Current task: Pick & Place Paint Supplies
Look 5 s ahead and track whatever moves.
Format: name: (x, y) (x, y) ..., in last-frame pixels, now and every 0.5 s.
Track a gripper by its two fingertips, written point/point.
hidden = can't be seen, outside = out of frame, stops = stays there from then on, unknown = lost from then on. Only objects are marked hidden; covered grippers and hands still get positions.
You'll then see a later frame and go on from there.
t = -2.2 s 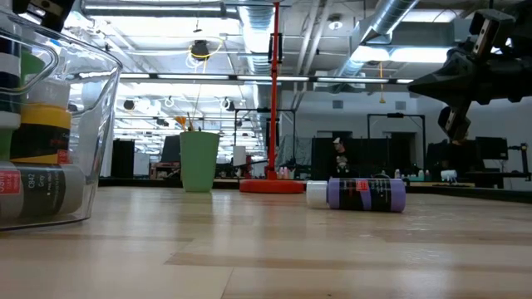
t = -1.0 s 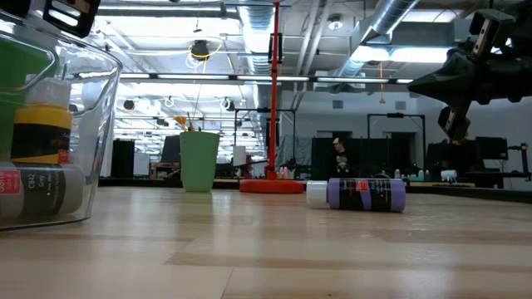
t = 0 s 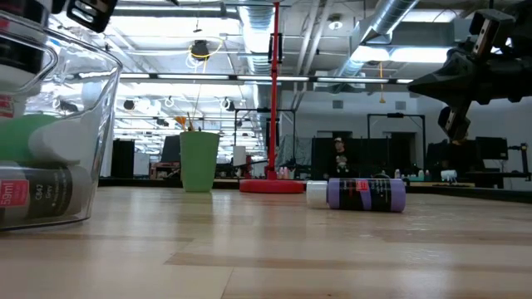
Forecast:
purple paint bottle: (357, 195) (357, 195) (357, 195) (357, 195) (357, 195) (357, 195) (357, 186) (358, 175) (359, 169) hidden hidden
white paint bottle: (13, 71) (9, 91) stops
robot's left gripper: outside outside outside outside (288, 51)/(281, 30) (326, 132)/(321, 125) (319, 194)/(314, 196) (320, 192)/(319, 193) (302, 85)/(300, 77) outside outside

